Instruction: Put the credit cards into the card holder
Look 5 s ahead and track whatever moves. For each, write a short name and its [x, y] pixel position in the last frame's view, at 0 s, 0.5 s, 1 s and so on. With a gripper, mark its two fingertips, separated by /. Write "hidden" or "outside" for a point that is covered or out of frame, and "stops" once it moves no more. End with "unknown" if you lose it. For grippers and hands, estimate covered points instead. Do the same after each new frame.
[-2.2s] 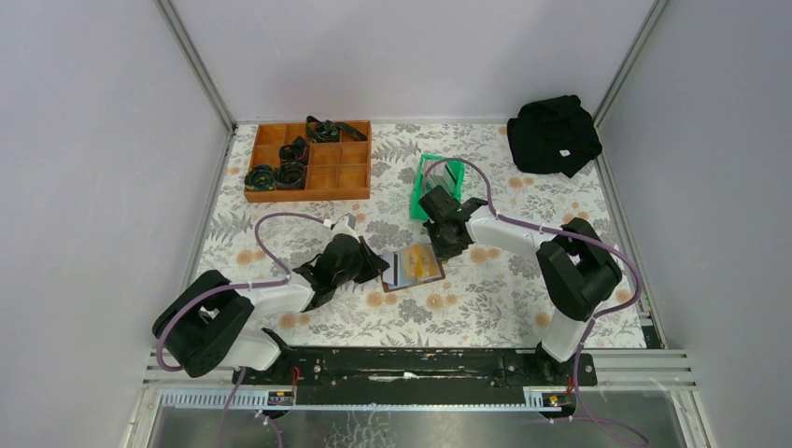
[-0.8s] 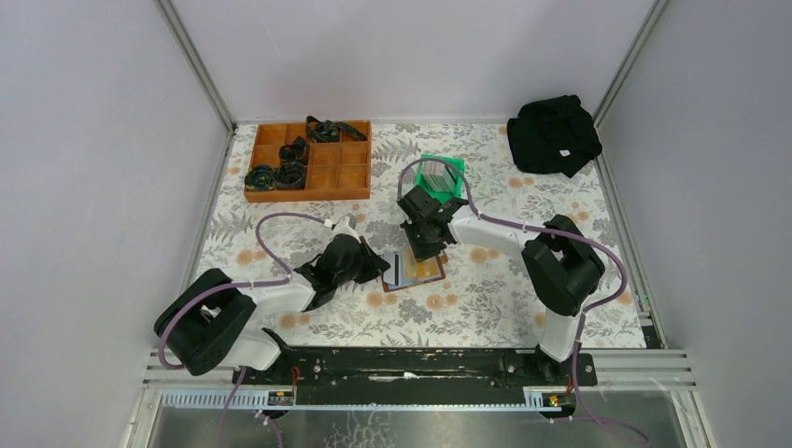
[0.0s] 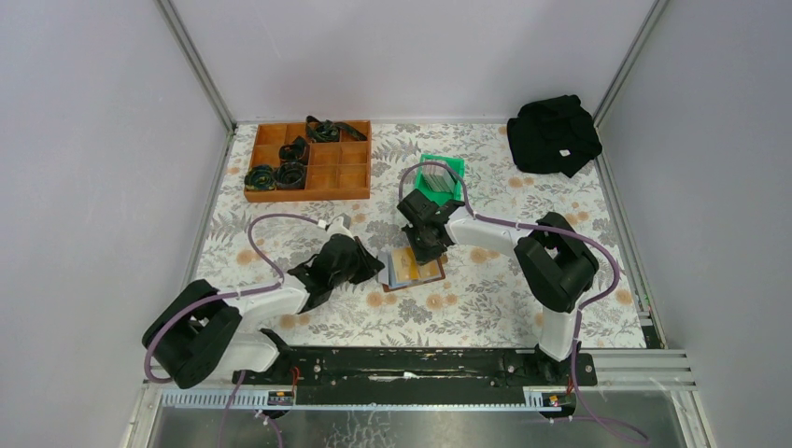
gold credit card: [417, 264] [419, 264] [426, 264] [436, 264] stops
white card with black stripe: [385, 266] [391, 264] [399, 260] [407, 258] [408, 259] [410, 262] [417, 264] [420, 264] [421, 264] [416, 265] [414, 265]
robot's left gripper: [383, 264]/[383, 264] [393, 261]/[393, 261] [403, 255]/[403, 255] [407, 253]/[407, 253] [409, 254]/[409, 254] [411, 257]/[411, 257] [417, 258]/[417, 258] [424, 262]/[424, 262] [420, 257]/[420, 257] [414, 259]/[414, 259] [414, 258]/[414, 258]
robot's right gripper: [422, 262]/[422, 262] [423, 262]/[423, 262] [436, 245]/[437, 245] [434, 254]/[434, 254] [432, 264]/[432, 264] [426, 265]/[426, 265] [438, 255]/[438, 255] [447, 247]/[447, 247] [442, 257]/[443, 257] stops

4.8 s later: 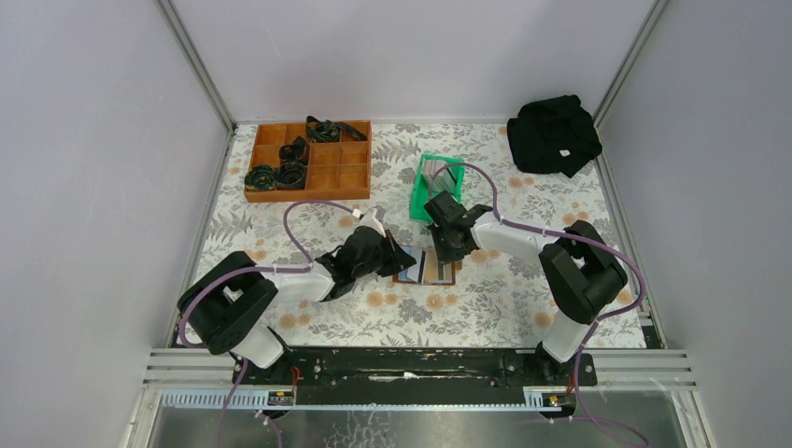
robot's left gripper: [414, 259]/[414, 259] [413, 260]/[413, 260] [413, 260]/[413, 260] [415, 257]/[415, 257] [417, 255]/[417, 255] [415, 257]/[415, 257] [415, 256]/[415, 256] [419, 258]/[419, 258] [421, 266]/[430, 262] [406, 265]/[420, 260] [408, 260]/[408, 260]

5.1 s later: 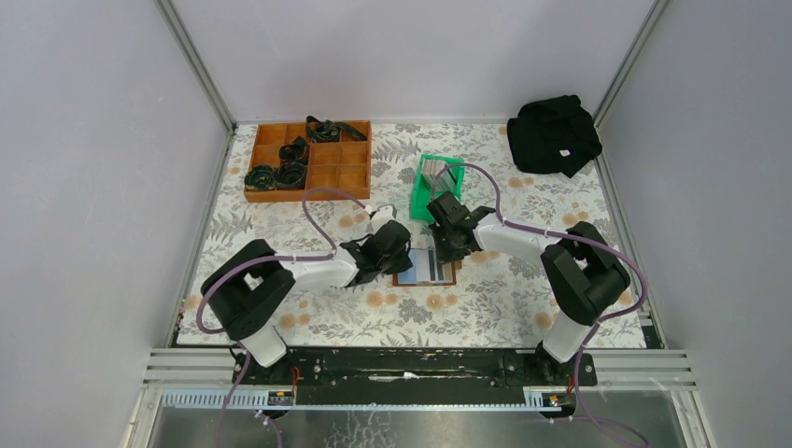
robot's left gripper: [409, 260]/[409, 260] [417, 265]/[417, 265] [419, 266]/[419, 266] [420, 266]/[420, 266] [424, 264]/[424, 264] [429, 262]/[429, 262] [423, 262]/[423, 262] [423, 264]/[423, 264] [426, 264]/[426, 264] [426, 261]/[426, 261] [416, 256]/[416, 256]
robot's right gripper: [443, 261]/[443, 261] [443, 261]/[443, 261] [454, 261]/[456, 261] [460, 266]/[463, 266] [460, 267]/[463, 267] [460, 267]/[463, 267] [460, 267]/[463, 267] [460, 267]/[463, 267] [460, 267]/[463, 267] [460, 267]/[463, 267] [457, 261]/[465, 260]

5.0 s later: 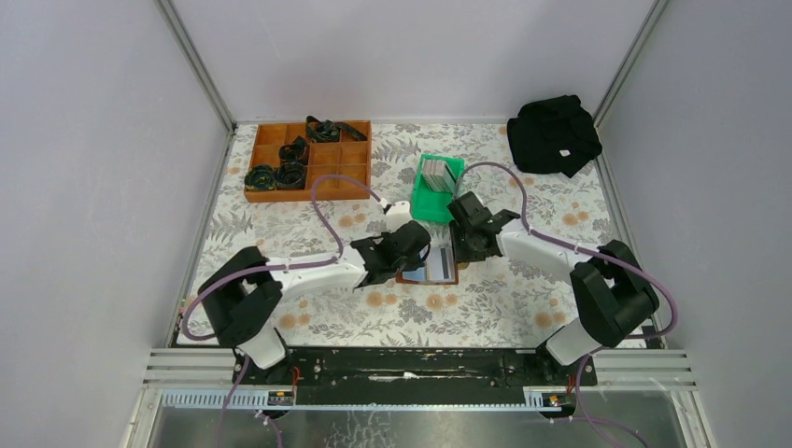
robot's left gripper: [416, 255]/[416, 255] [389, 238]/[411, 236] [378, 231]/[407, 230] [369, 225]/[398, 223] [367, 223]/[395, 221] [368, 221]/[396, 219] [369, 220]/[397, 218] stops
robot's right gripper: [456, 260]/[465, 259] [435, 205]/[451, 204] [441, 165]/[458, 168] [439, 163]/[455, 167] [436, 168]/[450, 172] [436, 168]/[445, 171] [436, 168]/[440, 169] [437, 168]/[440, 169] [438, 169]/[440, 170] [442, 171]/[444, 172] [450, 178]/[450, 178]

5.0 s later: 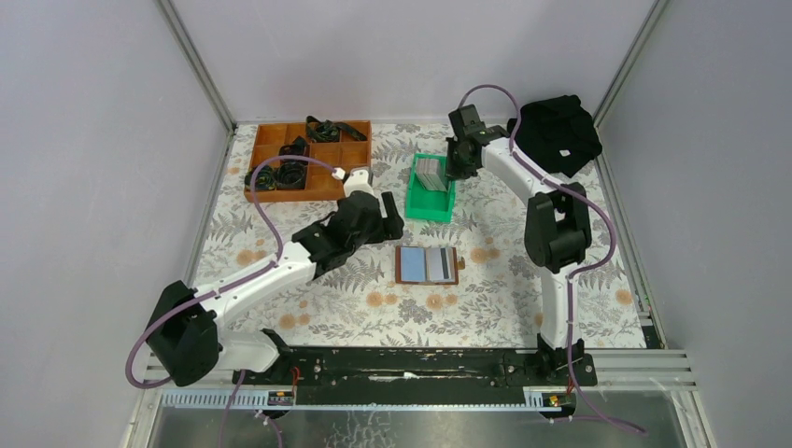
silver printed credit card: [445, 177] [444, 200] [442, 222] [428, 259] [417, 270] [417, 267] [413, 262] [408, 249] [408, 240] stops
robot's left gripper: [373, 224]/[401, 221] [363, 218]/[392, 214] [377, 215]/[400, 218] [407, 240]/[419, 248] [412, 251]/[419, 257] [415, 261]/[416, 262] [413, 259]/[413, 259] [397, 245]/[397, 245] [404, 239]/[404, 239] stops
robot's right gripper: [450, 178]/[450, 178] [449, 168]/[449, 168] [451, 215]/[451, 215] [437, 249]/[437, 249] [427, 254]/[427, 254] [429, 251]/[429, 251] [427, 246]/[435, 246] [434, 244]/[444, 246] [424, 239]/[431, 242] [418, 236]/[423, 239] [419, 235]/[419, 236]

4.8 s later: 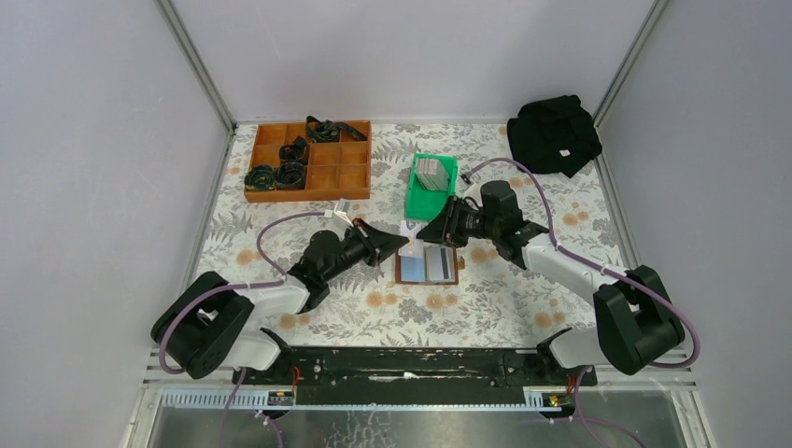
silver printed credit card: [412, 239] [413, 238] [411, 242] [421, 255] [429, 261] stops
robot's left gripper: [408, 237]/[408, 237] [409, 235]/[409, 235] [400, 243]/[403, 233] [387, 254]/[393, 248] [389, 260]/[393, 257] [392, 262]/[394, 261] [394, 261]/[395, 261] [394, 266]/[394, 266] [397, 265]/[397, 265] [401, 265]/[401, 265] [404, 267]/[404, 267]
robot's right gripper: [417, 235]/[420, 237] [419, 234]/[420, 234] [416, 237]/[416, 237] [427, 249]/[427, 249] [433, 255]/[433, 255] [436, 258]/[436, 258] [437, 258]/[437, 258] [435, 257]/[435, 257] [435, 257]/[435, 257] [438, 259]/[438, 259] [432, 261]/[434, 261]

